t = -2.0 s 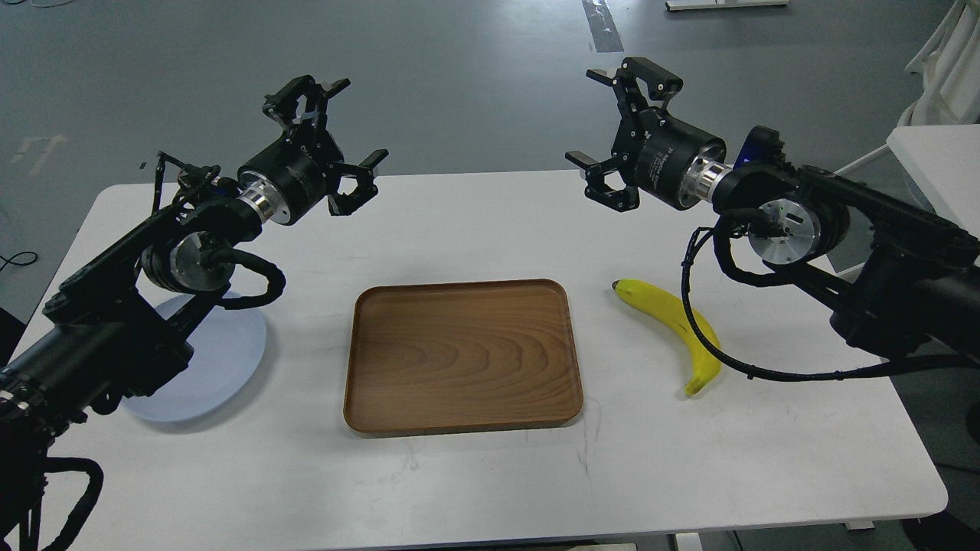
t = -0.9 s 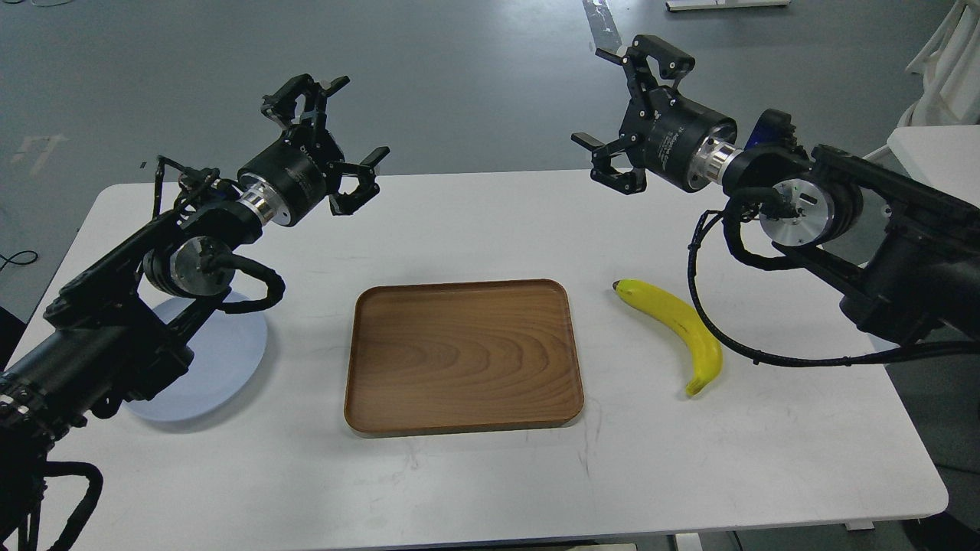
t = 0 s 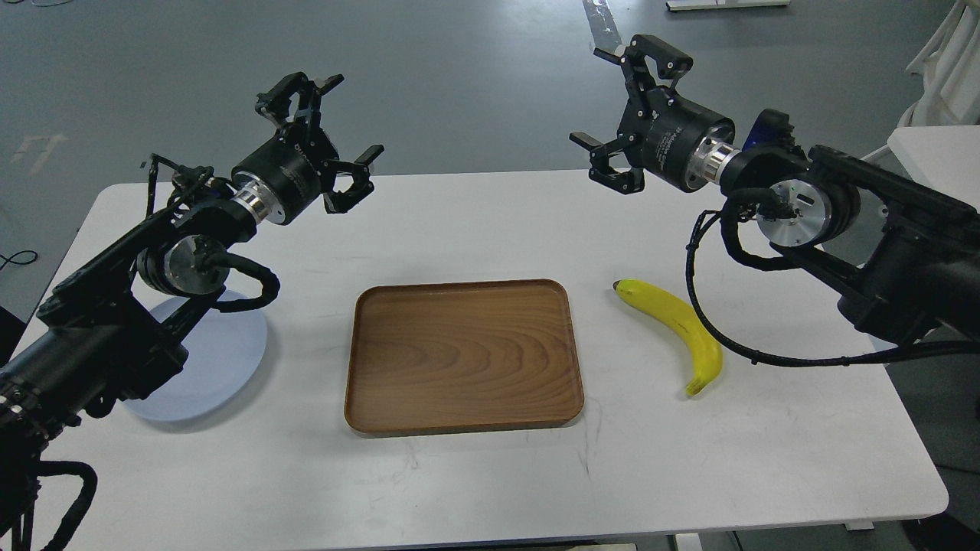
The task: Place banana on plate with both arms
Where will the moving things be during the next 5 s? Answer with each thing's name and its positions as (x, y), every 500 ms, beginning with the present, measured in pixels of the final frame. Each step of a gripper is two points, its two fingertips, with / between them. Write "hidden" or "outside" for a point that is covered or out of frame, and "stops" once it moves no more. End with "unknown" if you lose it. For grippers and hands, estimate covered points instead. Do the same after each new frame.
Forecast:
light blue plate: (191, 355) (191, 355) (191, 355) (191, 355) (191, 355) (191, 355) (191, 355) (187, 348) (226, 290) (380, 271) (494, 316)
robot's left gripper: (335, 73)/(376, 137) (321, 69)/(362, 133) (290, 41)/(280, 91) (191, 223)/(134, 216) (168, 319)/(113, 314) (150, 329)/(97, 332) (138, 333)/(124, 334) (117, 346)/(117, 346) (152, 278)/(152, 278) (312, 243)/(312, 243) (439, 277)/(439, 277)
robot's right gripper: (600, 52)/(576, 130) (598, 54)/(573, 131) (595, 4)/(569, 88) outside/(560, 28) outside outside outside/(546, 2) outside/(551, 4) outside/(558, 4) outside/(560, 3) outside/(562, 17)

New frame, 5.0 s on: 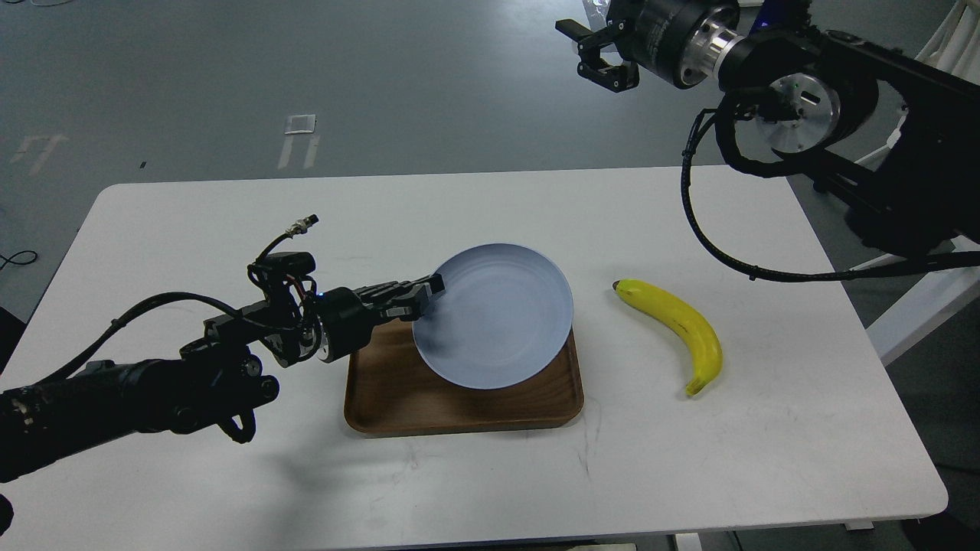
light blue plate: (493, 315) (505, 324) (502, 353) stops
yellow banana: (677, 329) (677, 329) (677, 329) (677, 329) (677, 329) (677, 329) (677, 329) (677, 329) (668, 318) (639, 284) (531, 322)
robot's left gripper: (437, 275)/(437, 275) (457, 287)/(453, 286) (472, 289)/(434, 285) (421, 40)/(405, 86) outside/(407, 71) (353, 24)/(392, 94) (349, 37)/(388, 105) (335, 40)/(375, 108) (324, 35)/(365, 103) (320, 37)/(361, 104) (314, 35)/(356, 102)
robot's right gripper: outside/(562, 17) outside/(564, 16) outside/(566, 13) outside/(572, 19) (642, 3)/(612, 85) (702, 89)/(717, 144) (710, 279)/(757, 266) (688, 322)/(729, 311) (669, 326)/(687, 320) (646, 285)/(648, 284) (536, 315)/(538, 312)

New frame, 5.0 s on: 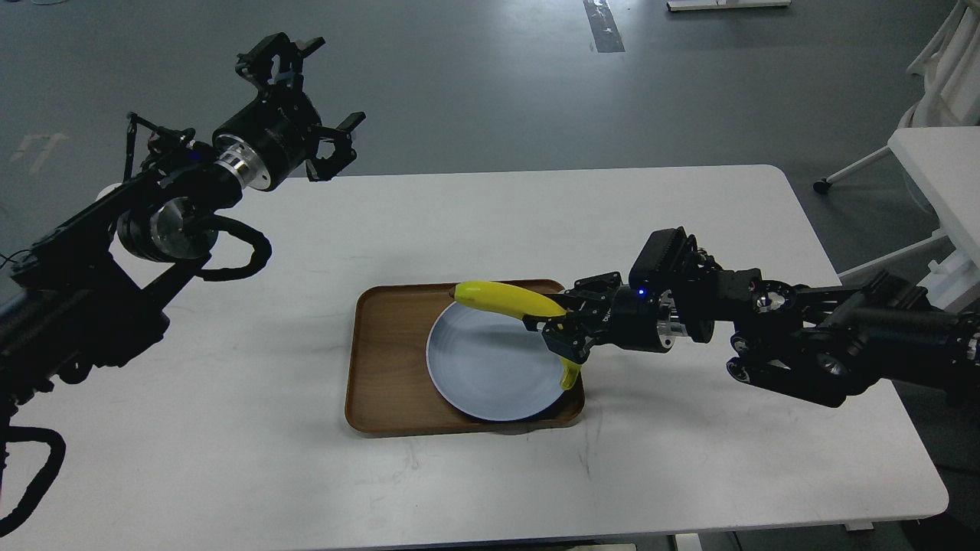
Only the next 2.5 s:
yellow banana: (528, 323) (504, 353) stops
robot's left gripper: (314, 35)/(355, 102) (301, 34)/(343, 102) (298, 37)/(340, 105) (307, 60)/(348, 125) stops
robot's right gripper: (535, 315)/(537, 313) (503, 355)/(532, 312) (493, 173)/(536, 172) outside/(565, 73) (582, 27)/(564, 104) (586, 52)/(561, 127)

